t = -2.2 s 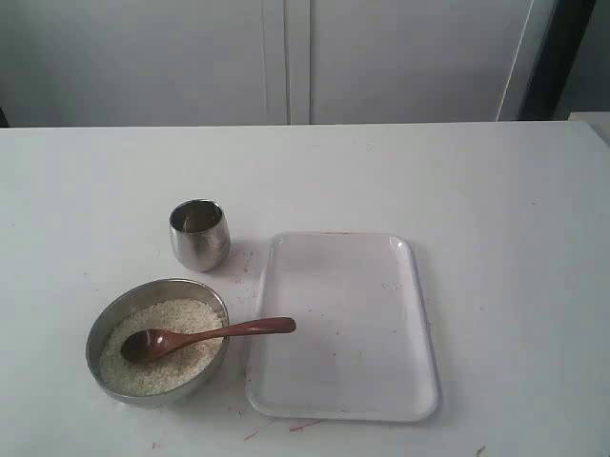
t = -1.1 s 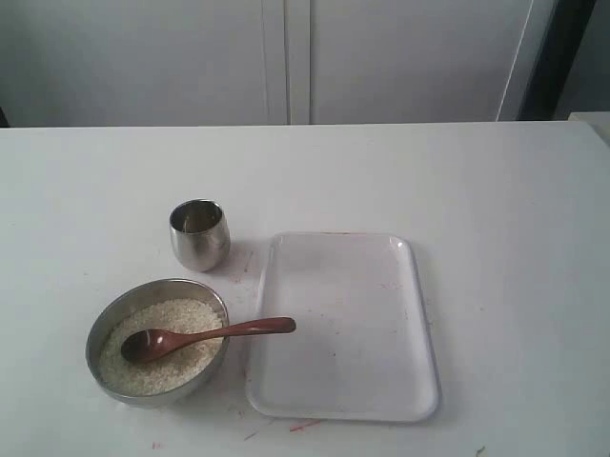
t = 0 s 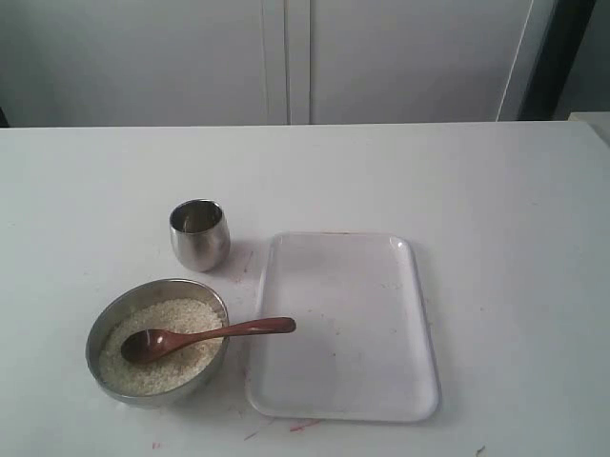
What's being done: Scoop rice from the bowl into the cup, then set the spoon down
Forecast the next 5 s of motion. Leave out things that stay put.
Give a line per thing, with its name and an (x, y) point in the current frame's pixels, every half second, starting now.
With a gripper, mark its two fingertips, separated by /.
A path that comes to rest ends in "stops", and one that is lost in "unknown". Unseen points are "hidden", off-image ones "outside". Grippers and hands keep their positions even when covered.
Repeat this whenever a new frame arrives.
robot's right gripper: outside outside outside outside outside outside (380, 102)/(380, 102) (316, 268)/(316, 268) (308, 294)/(308, 294) (231, 275)/(231, 274) (235, 333)/(234, 287)

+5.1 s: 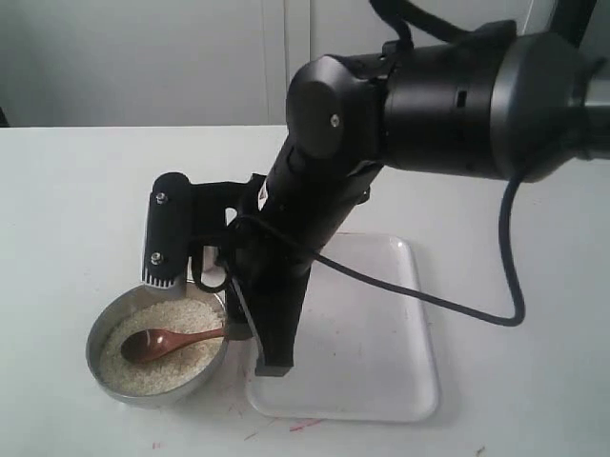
brown wooden spoon: (206, 338) (206, 338) (206, 338) (206, 338) (206, 338) (206, 338) (226, 293) (228, 271) (215, 283) (205, 308) (201, 328)
robot's right gripper: (236, 338)/(235, 291) (239, 360)/(239, 307) (239, 349)/(240, 298) (246, 363)/(248, 313) (251, 351)/(251, 317) (252, 343)/(252, 326) (265, 298)/(262, 280) (266, 237)/(254, 221) (259, 273)/(246, 259) (255, 297)/(246, 280) (253, 326)/(247, 307)

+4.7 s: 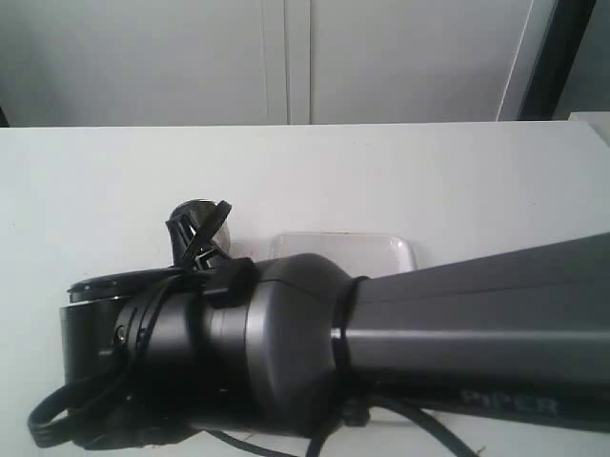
brown wooden spoon: (201, 318) (200, 334) (200, 334) (200, 323) (207, 296) (210, 188) (228, 189) (246, 197) (252, 193) (248, 187) (248, 182)
robot's right gripper: (256, 313)/(248, 295) (255, 337)/(253, 317) (257, 337)/(257, 317) (239, 339)/(244, 318) (234, 319)/(243, 301) (236, 217)/(248, 203) (249, 196)/(259, 182) (272, 218)/(279, 204) (282, 204)/(286, 189) (284, 180)/(282, 165) (281, 164)/(276, 149)

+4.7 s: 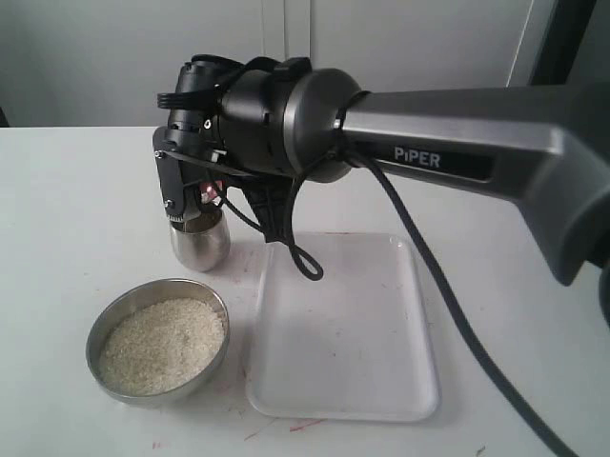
brown wooden spoon: (248, 186) (248, 181) (247, 177) (246, 177) (255, 151) (272, 116) (331, 51) (372, 119) (356, 208) (349, 253) (345, 282)
robot's right gripper: (281, 176)/(278, 160) (281, 160)/(277, 145) (282, 154)/(276, 140) (278, 155)/(272, 141) (279, 158)/(276, 143) (291, 143)/(302, 131) (350, 70)/(369, 66) (367, 170)/(387, 174) (341, 261)/(359, 263) (343, 311)/(360, 312) (340, 322)/(356, 323)

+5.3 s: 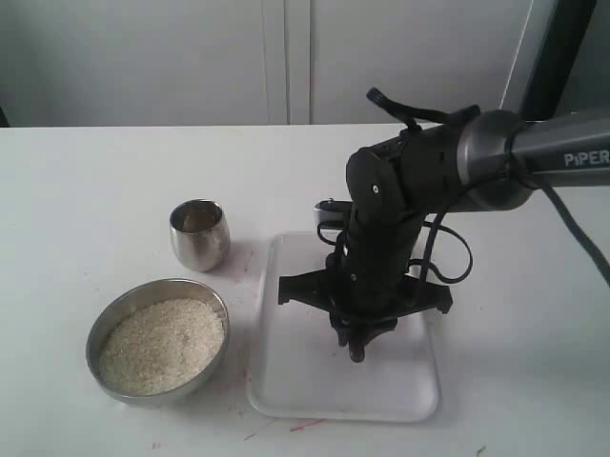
brown wooden spoon: (345, 300) (342, 310) (335, 319) stops
robot's right gripper: (343, 339)/(359, 340) (333, 347)/(350, 348) (327, 348)/(355, 349) (319, 310)/(339, 312) (340, 126)/(340, 126) outside outside outside outside outside (568, 350)/(569, 350)

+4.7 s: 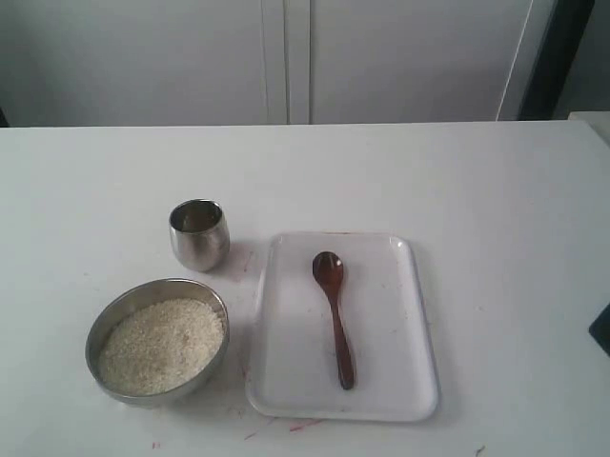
robot's right gripper: (602, 320)/(602, 320) (564, 356)/(564, 356) (553, 376)/(553, 376) (548, 386)/(548, 386) (550, 385)/(550, 385) outside outside stops

